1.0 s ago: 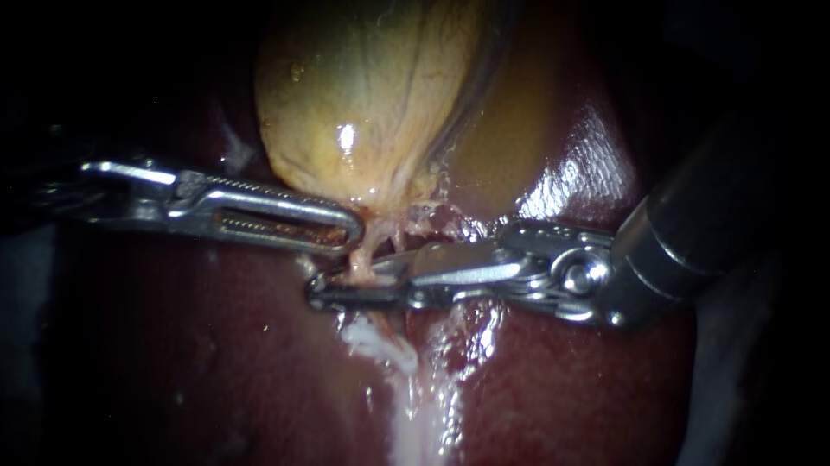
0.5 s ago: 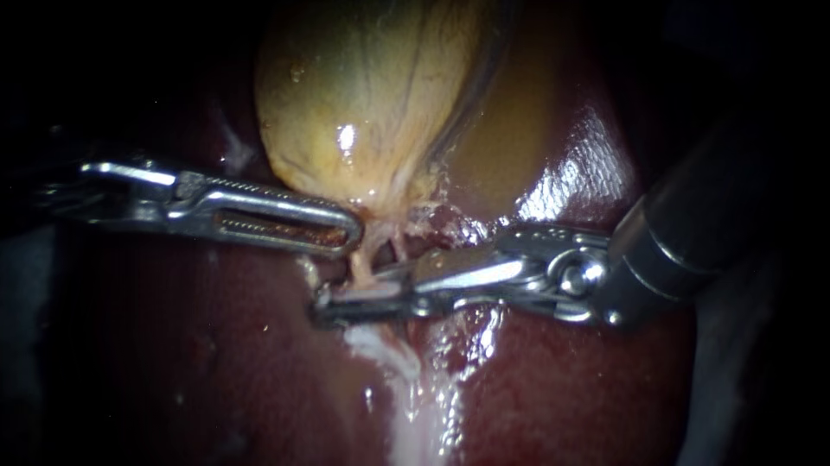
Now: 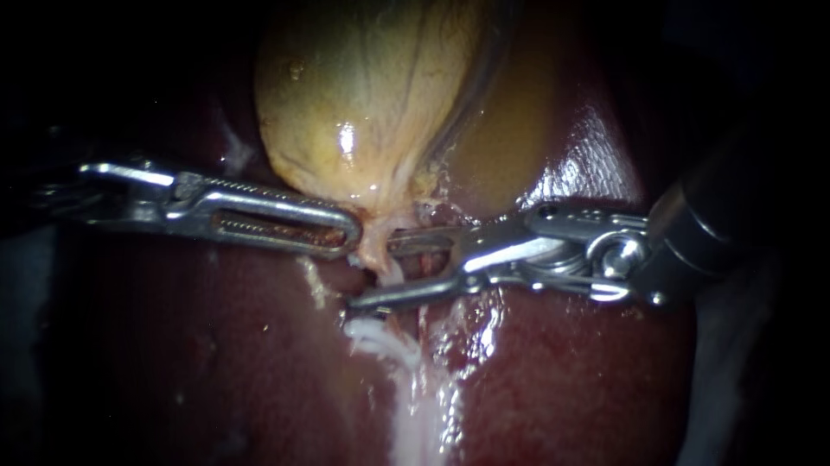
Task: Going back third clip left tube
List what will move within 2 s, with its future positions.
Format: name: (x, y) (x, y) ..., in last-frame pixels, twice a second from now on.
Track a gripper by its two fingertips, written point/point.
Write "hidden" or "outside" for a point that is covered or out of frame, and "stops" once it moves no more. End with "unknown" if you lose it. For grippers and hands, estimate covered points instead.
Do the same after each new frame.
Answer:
left gripper: (359, 225)/(354, 241) (358, 225)/(353, 242) (357, 225)/(351, 242) (358, 225)/(353, 242) (383, 219)/(377, 237)
right gripper: (355, 252)/(345, 308) (393, 245)/(398, 308) (449, 239)/(450, 307) (492, 227)/(495, 307) (502, 225)/(507, 307)

